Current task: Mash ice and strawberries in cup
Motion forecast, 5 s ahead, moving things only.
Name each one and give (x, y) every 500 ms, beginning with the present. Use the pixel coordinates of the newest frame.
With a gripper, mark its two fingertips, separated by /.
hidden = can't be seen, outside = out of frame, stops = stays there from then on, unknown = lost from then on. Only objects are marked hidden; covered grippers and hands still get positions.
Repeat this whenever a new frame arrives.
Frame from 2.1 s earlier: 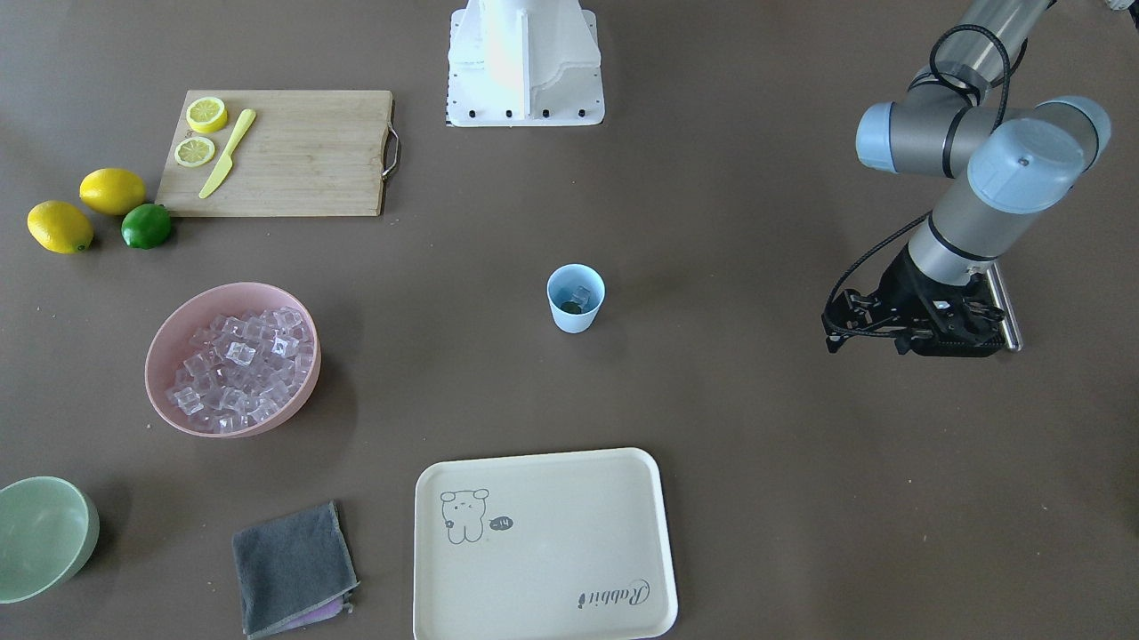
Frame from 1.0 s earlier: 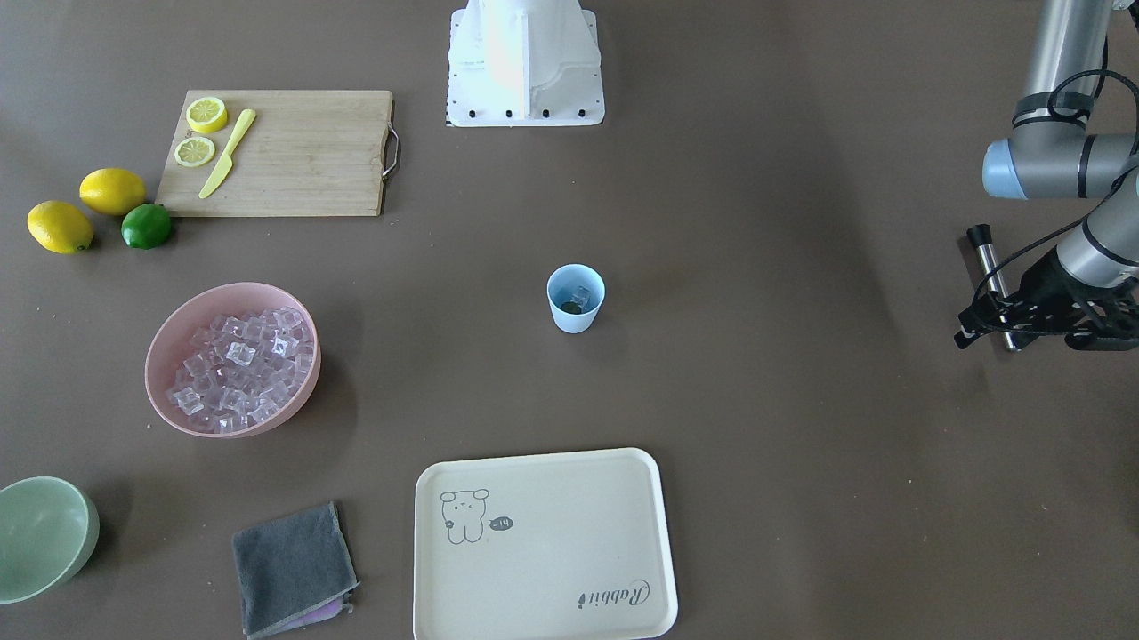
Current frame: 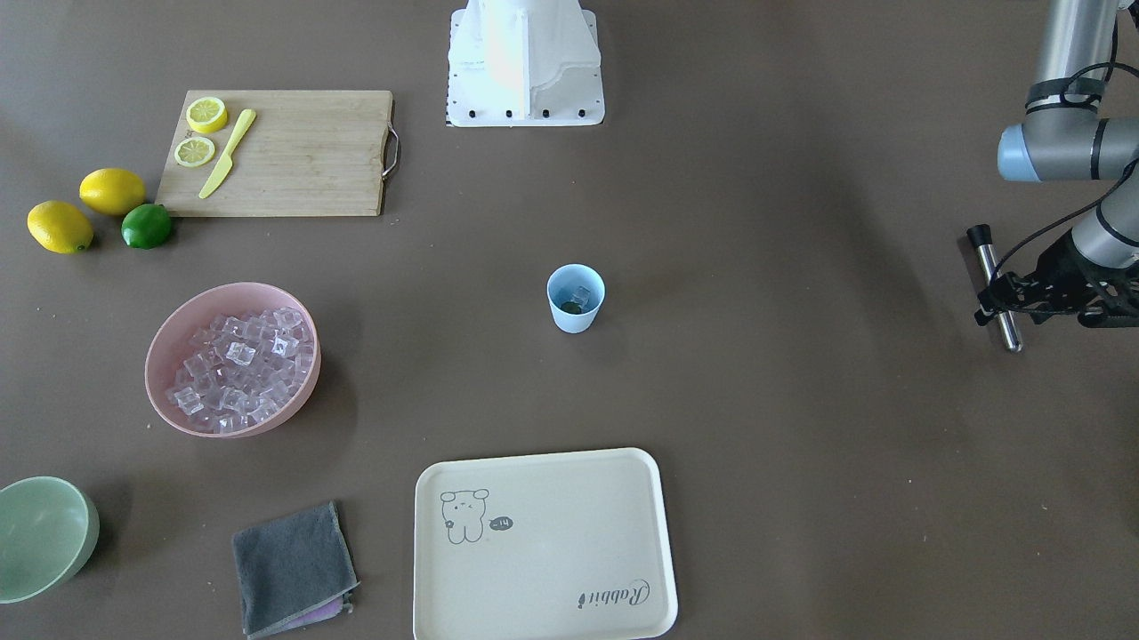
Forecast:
steel muddler with black tip: (995, 288) (990, 289) (986, 289) (979, 290) (963, 342) (901, 363) (756, 329) (678, 307) (601, 285) (586, 287) (586, 294)
robot's left gripper: (1035, 319)/(982, 320) (1037, 325)/(990, 327) (1014, 332)/(997, 332) (1003, 335)/(986, 334) (1012, 397)/(991, 395) (987, 422)/(958, 421) (801, 351)/(770, 349) (638, 293)/(611, 292) (611, 292)/(587, 291) (603, 292)/(579, 291) (613, 294)/(588, 292)

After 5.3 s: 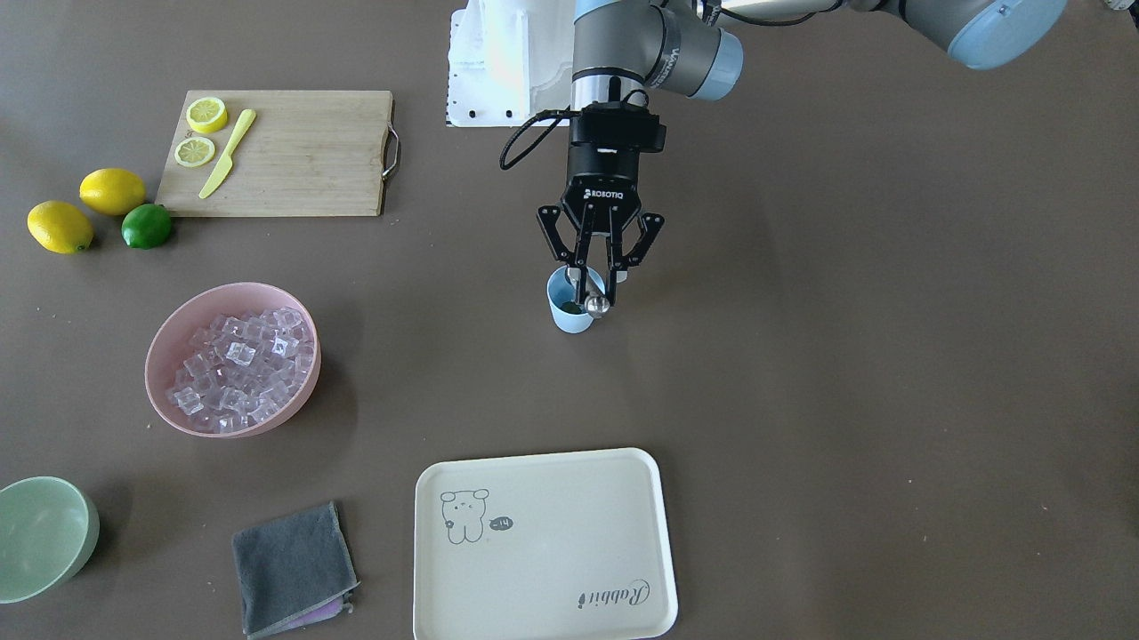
steel muddler with black tip: (586, 299) (584, 307) (631, 313) (757, 309) (889, 285) (952, 246) (994, 221) (979, 236) (963, 251) (946, 263) (936, 268)
robot's left gripper: (610, 307)/(586, 306) (606, 318)/(583, 317) (613, 317)/(586, 313) (810, 371)/(782, 367) (956, 333)/(935, 334) (1015, 289)/(998, 292) (1036, 262)/(1019, 265) (1036, 261)/(1019, 265) (999, 296)/(982, 297) (968, 305)/(951, 306) (991, 304)/(946, 304)

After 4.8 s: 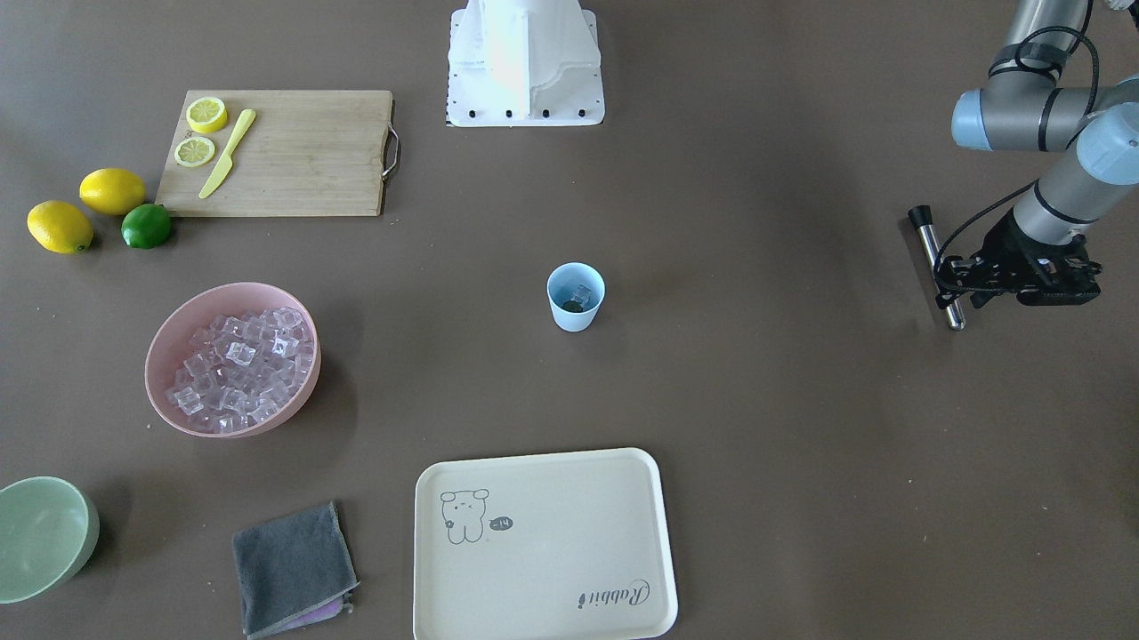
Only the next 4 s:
robot's left gripper: (969, 304)/(946, 305) (1039, 303)/(986, 305) outside/(1090, 325) outside outside outside outside outside outside

